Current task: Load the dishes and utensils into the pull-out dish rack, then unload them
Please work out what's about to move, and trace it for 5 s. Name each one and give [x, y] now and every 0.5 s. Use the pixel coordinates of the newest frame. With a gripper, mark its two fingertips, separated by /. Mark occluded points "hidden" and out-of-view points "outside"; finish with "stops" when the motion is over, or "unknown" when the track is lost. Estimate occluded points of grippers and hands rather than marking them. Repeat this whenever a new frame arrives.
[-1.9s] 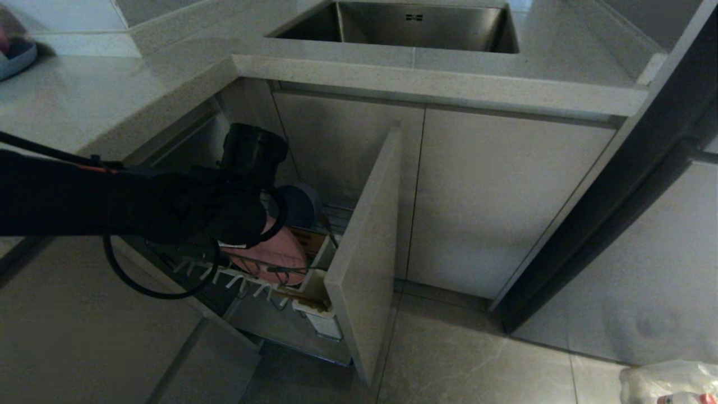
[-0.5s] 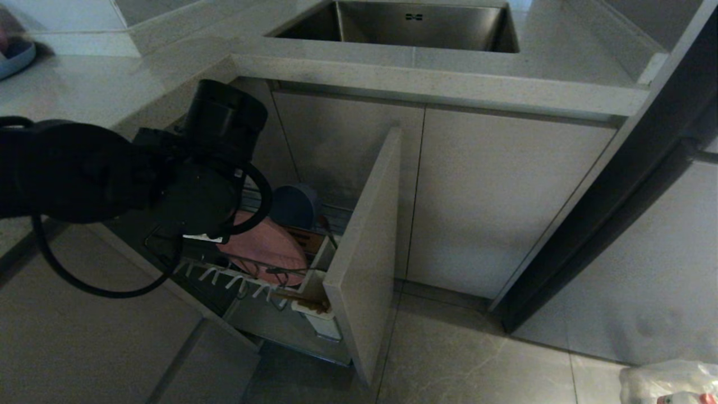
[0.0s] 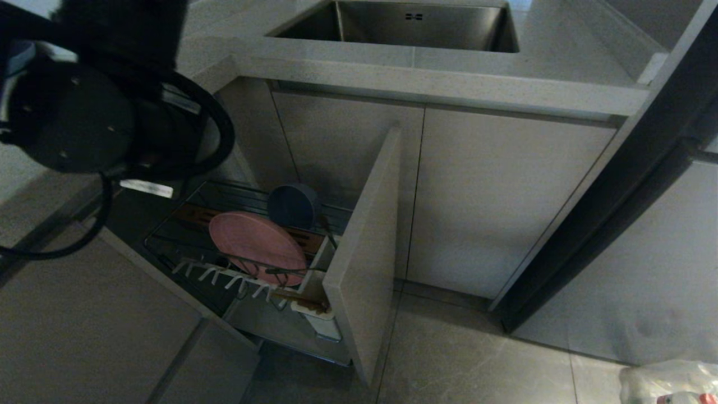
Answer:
robot's left gripper: [186, 137]/[187, 135] outside outside outside outside outside outside outside outside stops

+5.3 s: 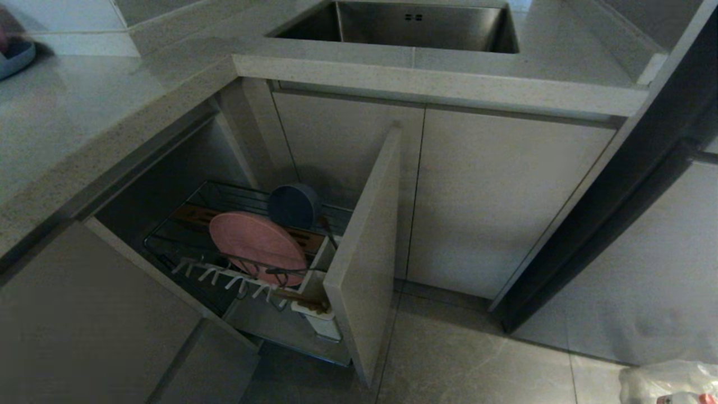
robot's left gripper: outside [167, 138]/[168, 137] [207, 179]/[208, 178] [229, 201]/[230, 200] [218, 228]/[243, 192] [218, 241]/[251, 193] [232, 242]/[263, 193] [235, 242]/[265, 193] [241, 235]/[260, 205] [241, 231]/[246, 224] [235, 226]/[240, 219]

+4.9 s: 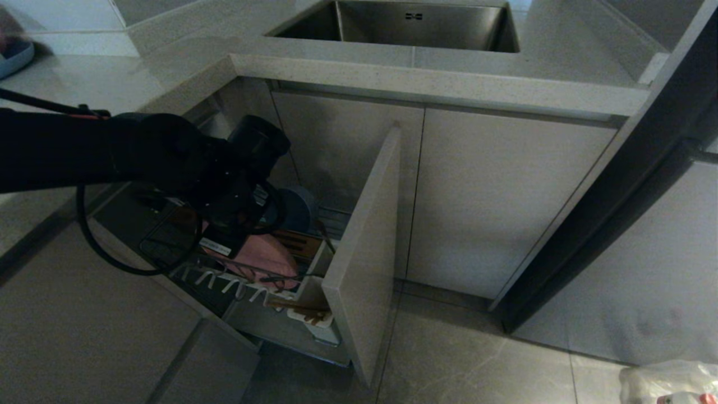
pink plate: [249, 252] [243, 237] [232, 229] [215, 194] [163, 123] [86, 82] hidden hidden hidden hidden hidden
robot's left gripper: [237, 230]/[242, 223] [233, 215]/[238, 207] [218, 191]/[223, 184] [208, 159]/[214, 150] [157, 68]/[164, 56] outside outside outside outside outside outside

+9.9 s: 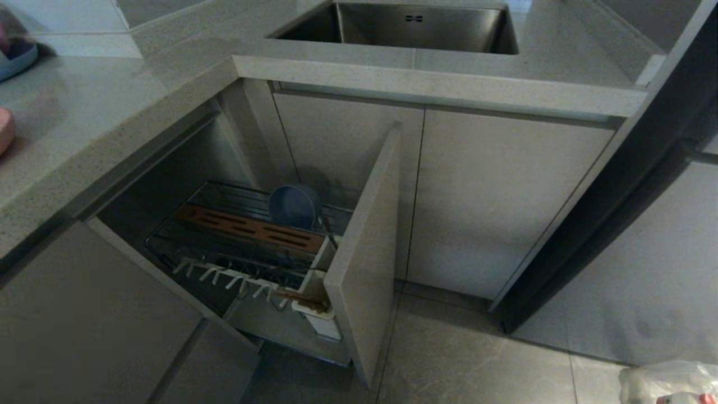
robot's left gripper: outside outside outside outside outside [84, 125]/[85, 125] [222, 190]/[223, 189] [252, 198]/[278, 180] [270, 196]/[303, 169] [283, 197]/[316, 169] [290, 198]/[317, 174]

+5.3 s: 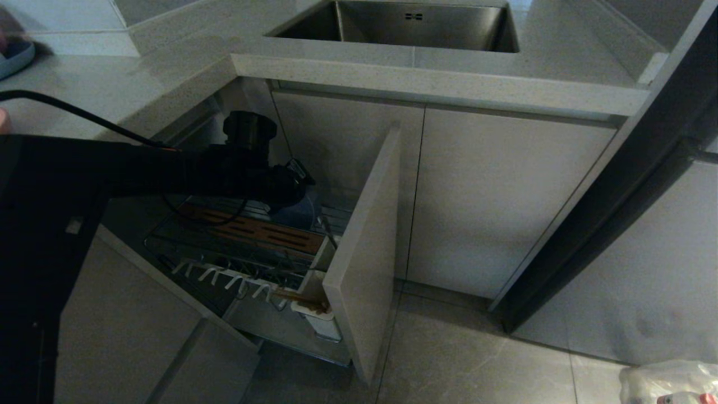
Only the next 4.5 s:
blue bowl: [293, 208] [282, 201] [274, 194] [261, 168] [216, 124] [96, 47] hidden hidden hidden hidden
robot's left gripper: [295, 194]/[312, 179] [302, 186]/[303, 184] [295, 172]/[297, 170] [285, 142]/[286, 141] [274, 99]/[276, 97] outside outside outside outside outside

